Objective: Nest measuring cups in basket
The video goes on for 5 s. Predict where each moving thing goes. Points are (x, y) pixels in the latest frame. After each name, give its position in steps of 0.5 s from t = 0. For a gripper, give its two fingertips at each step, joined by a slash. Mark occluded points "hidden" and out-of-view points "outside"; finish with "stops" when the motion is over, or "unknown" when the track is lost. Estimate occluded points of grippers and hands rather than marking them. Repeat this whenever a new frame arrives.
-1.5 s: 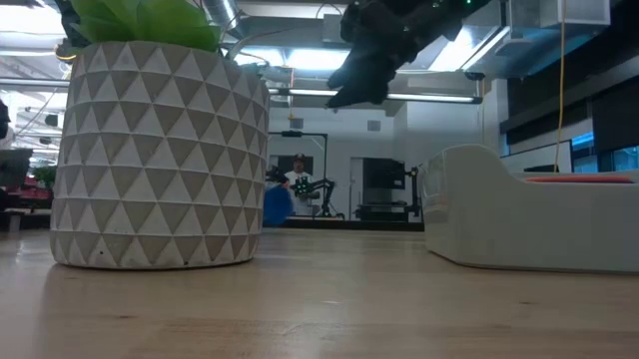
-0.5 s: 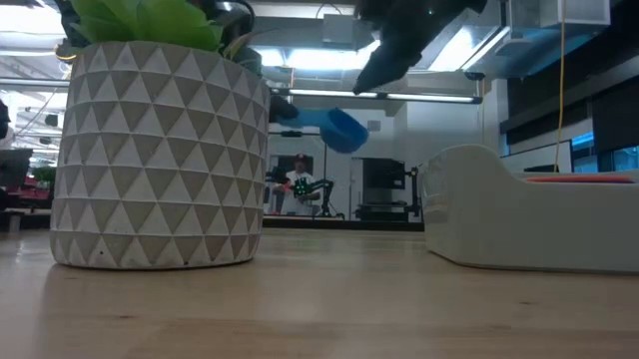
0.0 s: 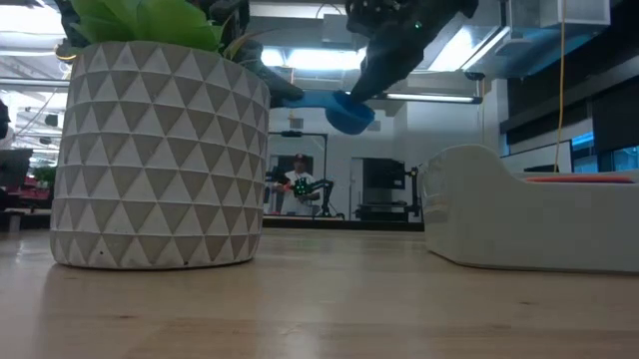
blue measuring cup: (339, 111) (341, 110) (342, 109) (390, 73) (449, 29) (548, 80) (569, 125) (574, 151) (575, 168) (571, 180) (571, 181)
right gripper: (348, 102)/(358, 92) (349, 102)/(357, 94) (350, 102)/(356, 97) (397, 63)/(403, 59) (456, 15)/(461, 12) (557, 71)/(563, 69) (579, 119)/(585, 117) (580, 149)/(586, 147) (568, 153)/(576, 148) (547, 141)/(556, 133) (504, 131)/(511, 127)

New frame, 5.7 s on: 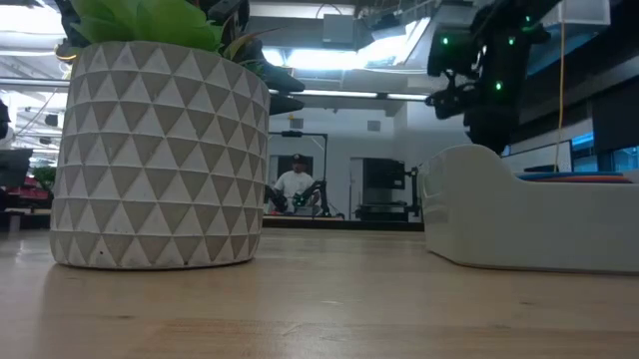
pink-red measuring cup: hidden hidden hidden hidden hidden hidden (407, 165) (390, 141) (370, 114) (356, 95) (342, 76)
left gripper: (305, 89)/(305, 106) (305, 89)/(305, 106) (305, 89)/(305, 106) (305, 89)/(305, 106) (305, 89)/(305, 106) (305, 89)/(305, 106) (306, 91)/(305, 108) (308, 85)/(306, 103) (310, 77)/(307, 95) (310, 70)/(308, 88) (310, 63)/(308, 81)
right gripper: (485, 168)/(497, 165) (489, 204)/(509, 202) (484, 211)/(501, 209) (479, 216)/(490, 215) (472, 219)/(478, 219) (465, 212)/(470, 211) (427, 175)/(427, 171) (406, 139)/(403, 133) (394, 116)/(391, 108) (381, 101)/(379, 90) (368, 85)/(368, 73)

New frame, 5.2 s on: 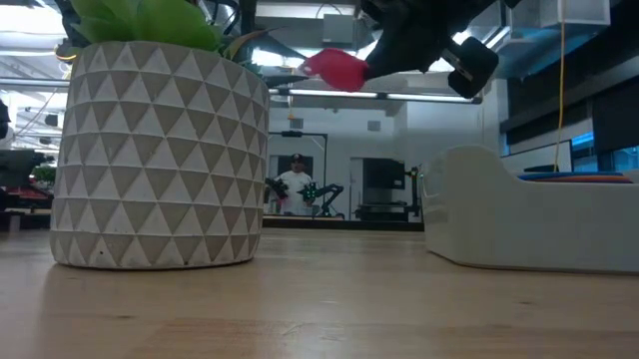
pink-red measuring cup: (336, 69) (338, 72) (339, 75) (338, 85) (335, 100) (329, 112) (326, 95) (328, 58) (326, 50) (324, 42) (323, 41)
left gripper: (310, 60)/(309, 78) (310, 61)/(309, 73) (311, 61)/(310, 69) (311, 64)/(310, 69) (310, 70)/(309, 74) (308, 74)/(306, 79) (305, 51)/(302, 56) (301, 14)/(297, 20) (298, 8)/(294, 12) (294, 1)/(290, 4) (294, 0)/(290, 3)
right gripper: (363, 79)/(363, 66) (363, 80)/(363, 67) (363, 82)/(362, 67) (365, 81)/(357, 68) (379, 60)/(360, 52) (413, 41)/(397, 38) (426, 61)/(422, 53) (399, 67)/(393, 55) (373, 67)/(367, 57) (348, 67)/(342, 58) (340, 65)/(337, 60)

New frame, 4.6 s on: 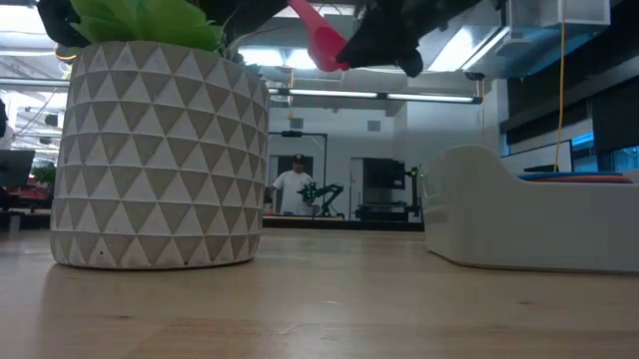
pink-red measuring cup: (323, 40) (323, 41) (374, 39) (438, 37) (501, 35) (563, 66) (570, 114) (560, 131) (556, 143) (557, 171) (565, 176)
left gripper: (294, 0)/(290, 2) (294, 0)/(290, 3) (297, 6)/(293, 12) (300, 14)/(297, 24) (303, 21)/(300, 36) (304, 25)/(301, 40) stops
right gripper: (342, 67)/(336, 59) (340, 65)/(337, 60) (390, 58)/(388, 53) (453, 50)/(451, 44) (517, 42)/(515, 36) (575, 71)/(572, 66) (577, 119)/(573, 114) (565, 136)/(561, 131) (560, 143)/(555, 138) (555, 149)/(546, 142) (549, 132)/(542, 127)

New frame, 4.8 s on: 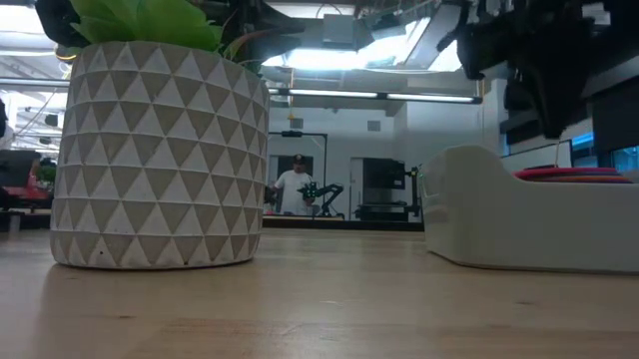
right gripper: (554, 140)/(546, 133) (541, 122)/(536, 118) (546, 144)/(541, 140) (557, 176)/(549, 174) (555, 197)/(544, 195) (552, 214)/(540, 212) (547, 224)/(535, 222) (545, 225)/(535, 223) (545, 225)/(535, 223) (547, 225)/(537, 223) (541, 226)/(532, 224)

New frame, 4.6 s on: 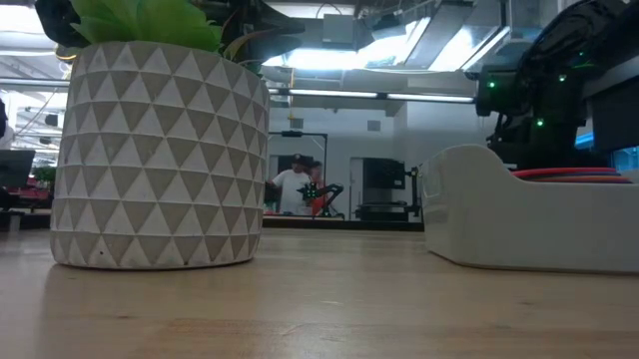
green measuring cup: hidden hidden hidden hidden hidden hidden hidden hidden (449, 79) (495, 64) (526, 108)
left gripper: (305, 27)/(302, 42) (305, 27)/(302, 42) (305, 27)/(302, 42) (305, 27)/(302, 42) (305, 27)/(302, 42) (305, 27)/(302, 42) (305, 27)/(302, 42) (305, 28)/(302, 43) (306, 36)/(302, 50) (307, 48)/(302, 62) (307, 49)/(302, 63)
right gripper: (547, 225)/(537, 223) (539, 227)/(531, 225) (531, 228)/(524, 226) (523, 229)/(518, 227) (519, 227)/(514, 225) (507, 204)/(502, 202) (485, 161)/(480, 158) (463, 119)/(458, 114) (481, 70)/(477, 65) (542, 53)/(536, 48) (572, 97)/(567, 92)

